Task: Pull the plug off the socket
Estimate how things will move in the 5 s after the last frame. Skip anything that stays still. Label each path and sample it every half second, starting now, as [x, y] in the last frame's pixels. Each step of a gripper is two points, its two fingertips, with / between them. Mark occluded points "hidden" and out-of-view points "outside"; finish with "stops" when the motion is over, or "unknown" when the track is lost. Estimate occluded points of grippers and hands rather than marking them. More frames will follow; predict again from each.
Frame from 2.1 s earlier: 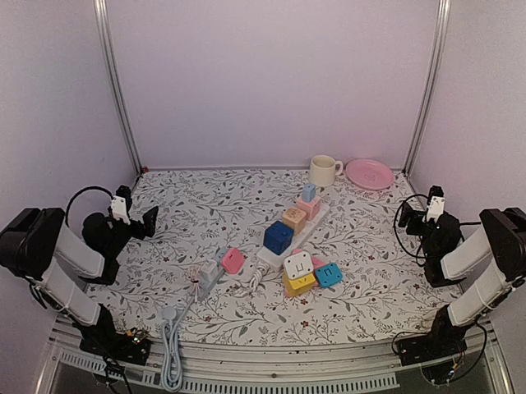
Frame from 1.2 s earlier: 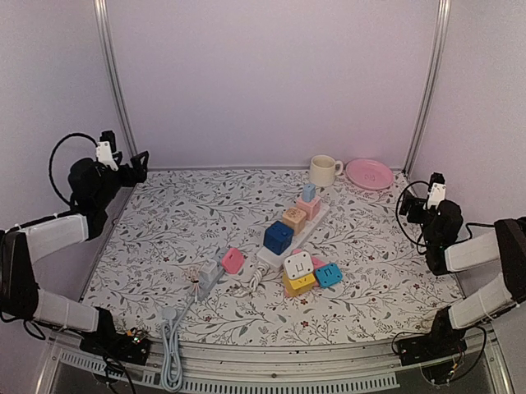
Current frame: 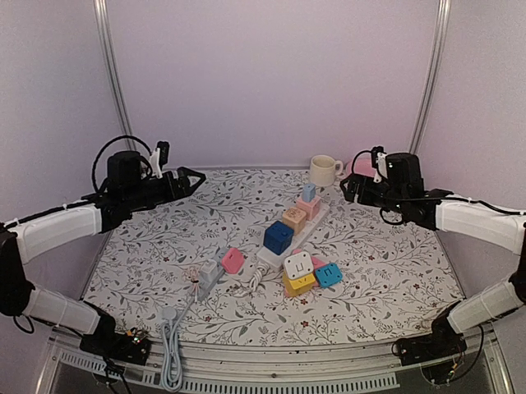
light blue plug: [308, 193] [308, 193] [308, 193] [308, 193] hidden hidden [308, 193] [309, 193] [311, 193] [312, 184] [308, 177]
pink cube adapter: [308, 207] [308, 207] [308, 207] [308, 207] [308, 207] [308, 207] [308, 207] [308, 208] [310, 208] [310, 199] [306, 192]
robot's left gripper: [185, 184]/[204, 177] [212, 199]/[233, 196] [237, 208]/[259, 207] [250, 231]/[273, 231] [257, 238]/[281, 238] [256, 238]/[280, 236] [259, 227]/[281, 223] [266, 224]/[288, 219] stops
robot's right gripper: [342, 183]/[369, 189] [307, 174]/[334, 178] [301, 182]/[323, 182] [300, 186]/[321, 185] [297, 193]/[316, 190] [292, 195]/[310, 188] [301, 191]/[313, 185] [302, 194]/[312, 188] [305, 194]/[315, 188] [305, 180]/[316, 174] [302, 176]/[314, 171]

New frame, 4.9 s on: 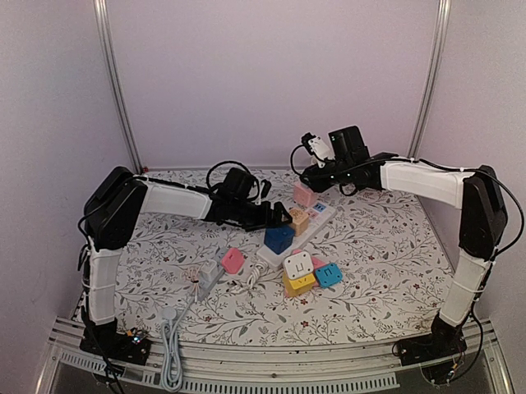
light blue plug: [307, 179] [298, 171] [285, 168] [282, 169] [283, 169] [305, 139] [346, 198] [351, 217] [356, 231] stops
pink cube adapter: [306, 194] [295, 187] [281, 185] [275, 186] [274, 192] [265, 212] [231, 190] [229, 208] [228, 220] stops
robot's left gripper: [268, 225]/[290, 221] [254, 181]/[279, 189] [259, 181]/[285, 203] [264, 179]/[281, 193] [264, 185]/[282, 199] [253, 207]/[270, 220] [221, 191]/[237, 192] [219, 218]/[233, 214] [214, 219]/[235, 213] [207, 200]/[231, 196] [237, 203]/[263, 206]
robot's right gripper: [302, 178]/[313, 172] [299, 161]/[311, 159] [278, 163]/[290, 162] [273, 164]/[285, 163] [277, 166]/[289, 165] [298, 127]/[310, 128] [342, 196]/[354, 197] [347, 223]/[359, 225] [350, 227]/[363, 229] [345, 215]/[367, 217] [305, 207]/[328, 201]

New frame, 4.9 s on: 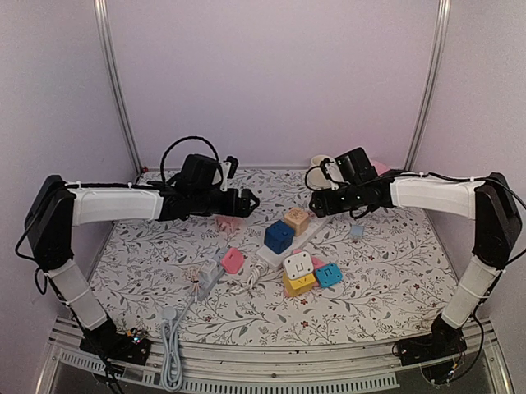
peach cube adapter: [296, 222] [296, 222] [296, 222] [296, 221] [297, 221] [297, 220] [298, 218] [294, 209] [306, 199] [351, 209] [382, 226]
robot's left gripper: [232, 200]/[257, 203] [252, 226]/[275, 230] [257, 231]/[277, 233] [258, 227]/[278, 230] [256, 221]/[279, 234] [267, 228]/[284, 243] [273, 228]/[285, 240] stops
robot's right gripper: [311, 207]/[335, 202] [287, 216]/[309, 206] [287, 225]/[307, 216] [287, 226]/[302, 217] [287, 226]/[303, 219] [288, 227]/[304, 220] [290, 226]/[306, 219] [290, 217]/[306, 211] [288, 201]/[306, 196] [351, 203]/[368, 205] [375, 221]/[389, 229]

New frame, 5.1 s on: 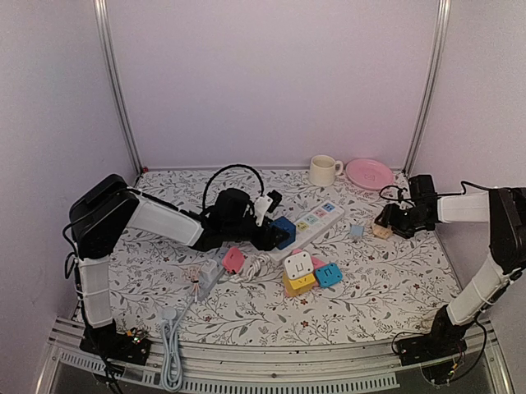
peach cube adapter: [384, 227] [387, 229] [396, 233] stops
robot's left gripper: [275, 228]/[287, 238] [275, 228]/[287, 237] [275, 227]/[288, 237] [276, 227]/[288, 237] [276, 227]/[289, 236] [274, 227]/[288, 235] [271, 222]/[284, 230] stops
robot's right gripper: [376, 221]/[390, 228] [379, 215]/[400, 226] [374, 199]/[393, 206] [319, 210]/[322, 211] [301, 224]/[301, 225] [301, 224]/[301, 225] [299, 222]/[300, 222] stops

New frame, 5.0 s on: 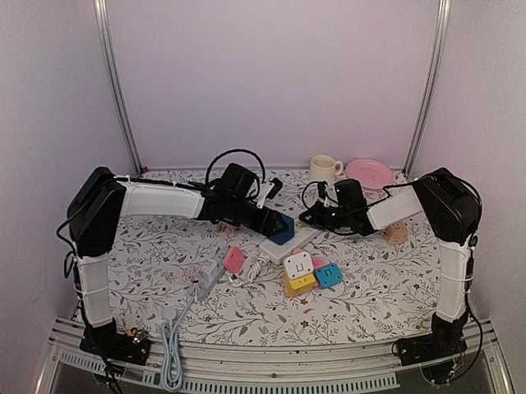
dark blue cube adapter: [280, 229] [284, 220] [284, 209] [221, 192] [190, 222] [189, 231] [182, 234] [172, 234] [172, 234] hidden hidden
robot's left gripper: [272, 221]/[286, 227] [275, 217]/[289, 224] [277, 202]/[291, 208] [205, 189]/[220, 187] [181, 223]/[193, 215] [181, 231]/[192, 223] [168, 232]/[188, 220] [157, 219]/[181, 210] [197, 210]/[221, 213] [243, 228]/[262, 244] [264, 253]/[278, 273]
robot's right gripper: [302, 220]/[303, 220] [303, 218]/[304, 218] [305, 222]/[305, 222] [309, 221]/[311, 221] [310, 211]/[317, 213] [307, 211]/[319, 211] [295, 214]/[320, 212] [293, 222]/[321, 219] [284, 247]/[315, 241] [322, 269]/[354, 265] [315, 280]/[341, 274]

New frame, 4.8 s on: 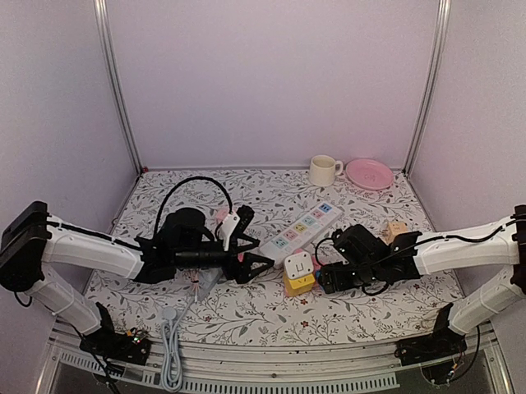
cyan flat plug adapter: [329, 277] hidden hidden hidden hidden hidden hidden hidden hidden [359, 253] [365, 259]
pink triangular socket: [309, 273] [308, 272] [308, 272] [310, 269] [312, 265] stops
robot's left gripper: [259, 244]/[273, 264] [272, 263]/[283, 283] [283, 267]/[294, 289] [297, 264]/[306, 284] [297, 260]/[307, 279] [298, 260]/[308, 277] [298, 260]/[308, 277] [300, 258]/[309, 275] [299, 256]/[308, 273] [295, 258]/[307, 279] [290, 250]/[307, 277]
robot's right gripper: [320, 280]/[348, 274] [315, 279]/[336, 273] [315, 277]/[336, 272] [315, 275]/[335, 269] [318, 267]/[338, 261] [321, 268]/[341, 259] [321, 268]/[341, 258] [318, 268]/[338, 256] [326, 252]/[347, 247] [350, 255]/[370, 257] [356, 258]/[375, 262]

